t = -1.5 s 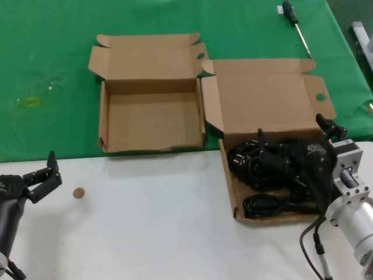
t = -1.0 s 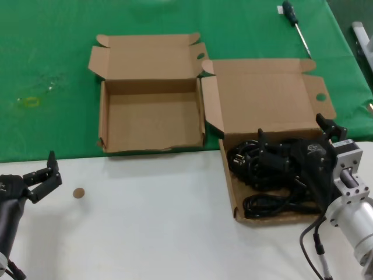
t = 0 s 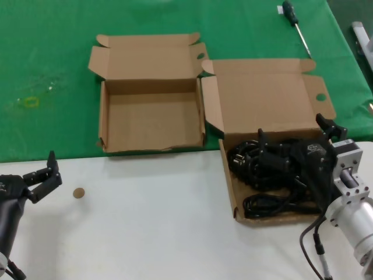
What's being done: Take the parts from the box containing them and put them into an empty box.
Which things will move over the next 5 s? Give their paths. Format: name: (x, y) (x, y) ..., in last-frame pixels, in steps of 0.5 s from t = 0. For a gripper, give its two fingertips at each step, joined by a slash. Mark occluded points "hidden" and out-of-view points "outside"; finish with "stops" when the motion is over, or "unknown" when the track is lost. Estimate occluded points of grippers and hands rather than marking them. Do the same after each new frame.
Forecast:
robot's left gripper: outside/(53, 152) outside/(53, 152) outside/(53, 152) outside/(53, 152) outside/(53, 152) outside/(53, 152) outside/(49, 150) (2, 149)/(41, 147) (15, 146)/(29, 145) (19, 145)/(25, 145) (20, 145)/(25, 145)
robot's right gripper: (263, 133)/(318, 118) (263, 133)/(318, 118) (263, 133)/(318, 118) (263, 133)/(318, 118) (263, 133)/(318, 118) (263, 133)/(318, 118) (263, 133)/(318, 118) (262, 137)/(317, 121) (262, 139)/(315, 115) (260, 157)/(298, 110) (276, 173)/(291, 113)

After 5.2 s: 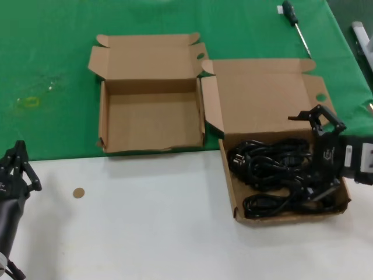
bundled black power cord: (275, 157) (275, 157) (275, 157) (274, 157) (274, 158) (275, 152) (277, 124) (242, 109) (207, 94) (177, 97) (163, 100)
robot's right gripper: (286, 180)/(293, 120) (300, 183)/(299, 126) (296, 181)/(294, 130) (287, 176)/(285, 142) (285, 172)/(284, 155) (286, 163)/(286, 154) (282, 129)/(282, 123) (252, 109)/(253, 103) (210, 99)/(210, 93) (176, 100)/(176, 94) (163, 103)/(163, 98)

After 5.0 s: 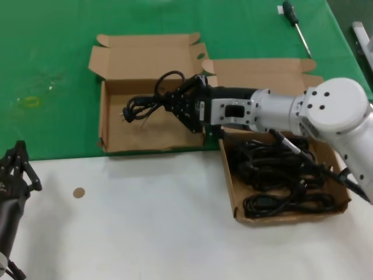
bundled black power cord: (163, 100) (160, 102) (158, 103) (156, 104) (160, 116) stops
robot's left gripper: (20, 145)/(25, 145) (20, 145)/(25, 145) (20, 145)/(25, 145) (20, 145)/(25, 145) (20, 145)/(25, 145) (20, 145)/(25, 145) (20, 145)/(25, 145) (16, 146)/(28, 145) (8, 147)/(36, 146) outside/(48, 149) outside/(52, 151)
robot's right gripper: (163, 103)/(163, 98) (161, 105)/(161, 100) (156, 104)/(156, 99) (152, 107)/(152, 102) (154, 107)/(155, 96) (160, 104)/(163, 81) (169, 103)/(177, 61) (174, 112)/(190, 60) (183, 117)/(212, 70) (200, 121)/(240, 82) (224, 126)/(272, 97)

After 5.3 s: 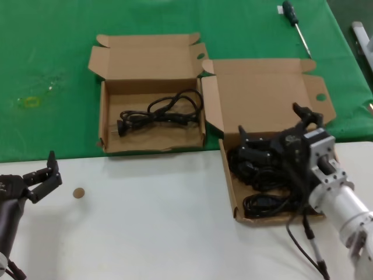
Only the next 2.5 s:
robot's right gripper: (243, 129)/(295, 108) (264, 133)/(319, 119) stops

